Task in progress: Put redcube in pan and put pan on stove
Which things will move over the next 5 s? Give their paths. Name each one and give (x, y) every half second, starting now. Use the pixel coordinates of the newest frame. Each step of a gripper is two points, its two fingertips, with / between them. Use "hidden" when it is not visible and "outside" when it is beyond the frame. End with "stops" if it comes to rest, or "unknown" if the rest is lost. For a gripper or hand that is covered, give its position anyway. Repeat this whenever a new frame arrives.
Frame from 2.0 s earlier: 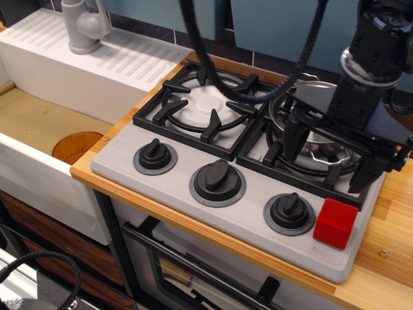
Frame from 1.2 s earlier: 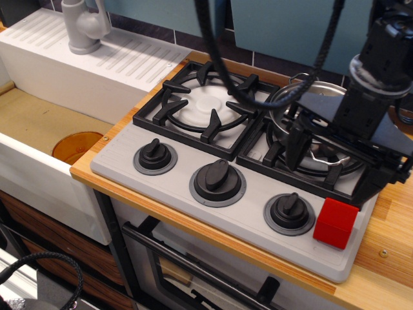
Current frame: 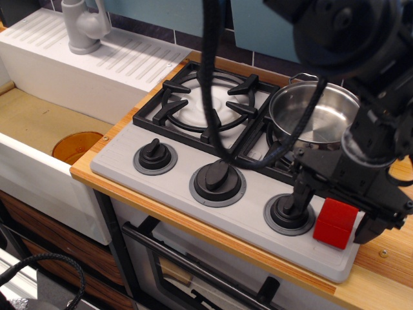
red cube: (336, 223) (337, 226) (328, 220) (337, 168) (356, 114) (358, 111) (350, 107) (343, 107) (325, 123) stops
black robot gripper: (296, 212)/(360, 242) (307, 225)/(357, 252) (301, 222)/(343, 244) (310, 168)/(352, 191) (327, 119)/(368, 141) (333, 117)/(371, 136) (326, 112)/(363, 130) (320, 109)/(357, 129) (303, 107)/(350, 132) (294, 96)/(340, 123) (285, 78)/(329, 106)

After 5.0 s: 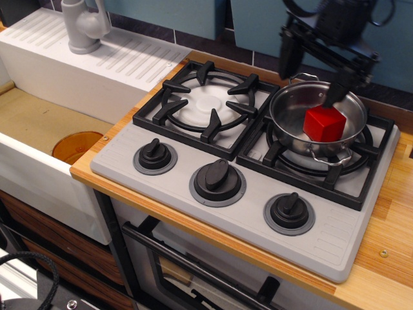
red cube: (325, 123) (325, 123) (325, 123) (325, 123) (329, 123) (328, 127) (326, 140) (340, 140) (304, 107) (274, 95) (248, 92)
steel pan with two handles: (318, 119) (318, 119) (318, 119) (318, 119) (318, 119) (318, 124) (316, 136) (322, 134) (285, 96) (255, 85) (230, 84)
black robot gripper: (285, 78)/(329, 106) (264, 78)/(305, 104) (252, 87)/(293, 114) (253, 106)/(293, 131) (259, 116)/(294, 134) (265, 118)/(280, 127) (265, 123)/(274, 129) (274, 109)/(284, 116) (241, 79)/(250, 85) (213, 69)/(222, 75) (190, 68)/(199, 73)

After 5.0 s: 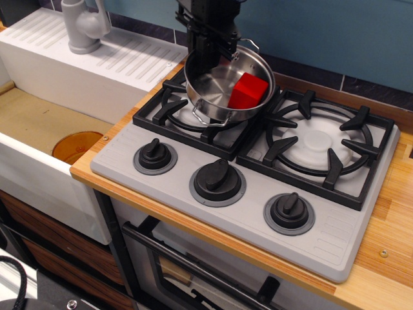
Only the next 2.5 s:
red cube: (248, 92) (234, 96) (232, 97) (228, 97) stops
steel pan with two handles: (230, 84) (216, 87) (212, 89) (208, 93) stops
black robot gripper: (190, 68)/(199, 73) (178, 73)/(187, 78) (176, 77)/(185, 83) (166, 86)/(180, 95) (154, 70)/(180, 94) (160, 52)/(188, 76)

